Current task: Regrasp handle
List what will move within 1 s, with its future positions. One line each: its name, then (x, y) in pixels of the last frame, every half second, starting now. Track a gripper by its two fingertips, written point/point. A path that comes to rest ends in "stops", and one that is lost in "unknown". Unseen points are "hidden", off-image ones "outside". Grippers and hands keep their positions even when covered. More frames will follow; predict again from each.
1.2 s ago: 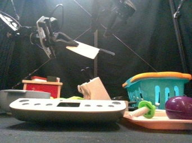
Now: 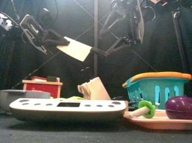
cleaver with black handle: (79, 49) (80, 49) (81, 53)
left gripper: (70, 43)/(68, 45) (71, 42)/(69, 44) (71, 42)/(67, 49)
right gripper: (99, 38)/(107, 53) (92, 50)/(93, 56) (93, 52)/(94, 58)

